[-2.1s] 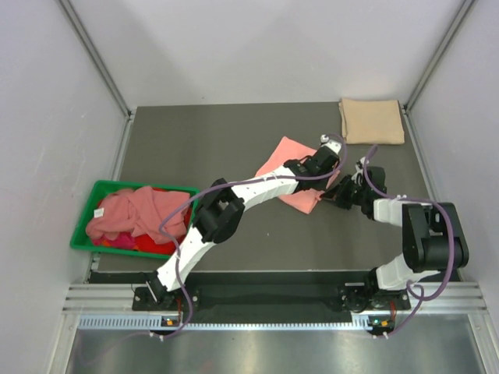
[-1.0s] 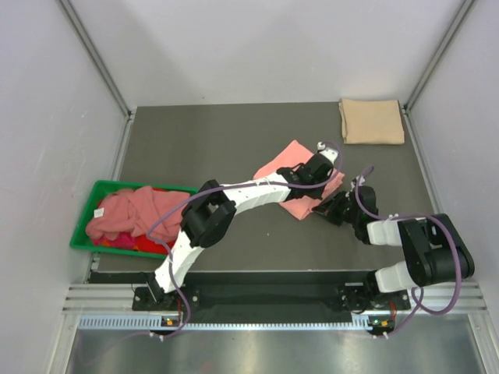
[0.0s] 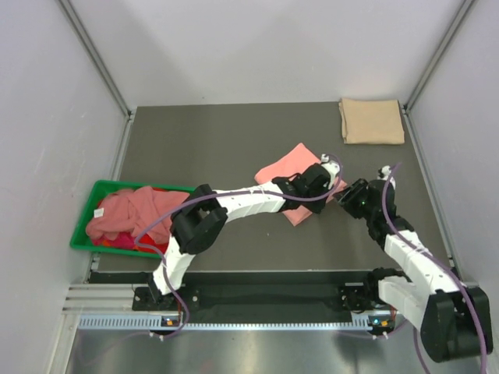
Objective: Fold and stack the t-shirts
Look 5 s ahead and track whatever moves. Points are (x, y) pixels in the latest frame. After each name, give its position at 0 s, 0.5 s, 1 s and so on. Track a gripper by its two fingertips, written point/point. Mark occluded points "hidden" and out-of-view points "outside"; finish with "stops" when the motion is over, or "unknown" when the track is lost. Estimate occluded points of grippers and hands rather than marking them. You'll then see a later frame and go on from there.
folded salmon-pink t-shirt: (300, 183) (300, 183) (300, 183) (300, 183) (300, 183) (300, 183) (300, 183) (300, 183) (300, 183) (297, 175) (293, 167)
robot's left gripper: (322, 205)/(324, 207) (316, 210)/(317, 211) (316, 202)/(321, 205) (314, 205)/(319, 208) (316, 205)/(316, 205) (317, 205)/(317, 205) (317, 205)/(317, 205) (313, 188)/(317, 191) (263, 169)/(267, 170) (254, 181)/(259, 182) (256, 181)/(260, 181)
robot's right gripper: (336, 195)/(341, 200) (336, 188)/(343, 193) (349, 187)/(353, 192) (348, 194)/(350, 198) (345, 188)/(346, 191) (346, 184)/(346, 184) (347, 176)/(350, 181) (342, 173)/(350, 183) (337, 187)/(344, 195) (336, 181)/(337, 182) (324, 149)/(330, 153)

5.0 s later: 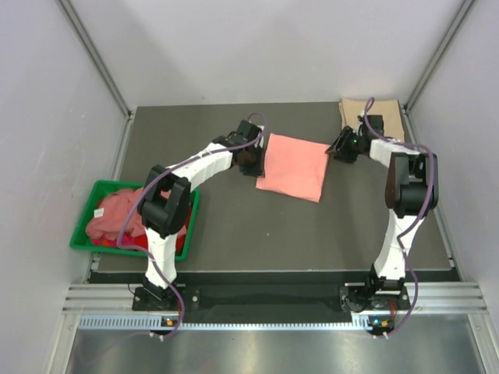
folded salmon-pink t-shirt: (293, 167) (293, 167) (293, 167) (293, 167) (294, 166) (299, 163) (304, 160) (318, 152) (353, 134) (362, 127) (372, 123)
robot's left gripper: (260, 176)/(264, 176) (274, 148)/(276, 149) (283, 143)/(285, 143) (262, 144)/(266, 145) (251, 178)/(256, 179) (252, 177)/(258, 177) (253, 177)/(258, 178) (254, 177)/(259, 178) (255, 178)/(260, 179) (255, 178)/(260, 179) (256, 182)/(261, 183)
robot's right gripper: (327, 152)/(334, 157) (315, 169)/(316, 170) (311, 183)/(314, 185) (321, 148)/(332, 152) (321, 158)/(331, 161) (328, 157)/(330, 158) (330, 149)/(330, 149) (346, 128)/(346, 128) (375, 107)/(375, 107) (383, 96)/(383, 96) (399, 94)/(399, 94)

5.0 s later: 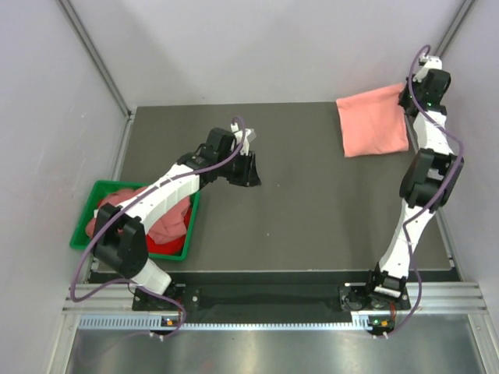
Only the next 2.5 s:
robot's left gripper: (256, 182)/(261, 183) (256, 187)/(261, 188) (256, 189)/(261, 190) (257, 185)/(262, 186) (243, 157)/(250, 159) (210, 167)/(233, 171)
robot's right gripper: (400, 95)/(400, 95) (402, 105)/(402, 105) (403, 103)/(406, 104) (398, 111)/(402, 113) (326, 135)/(351, 140) (338, 166)/(362, 170)

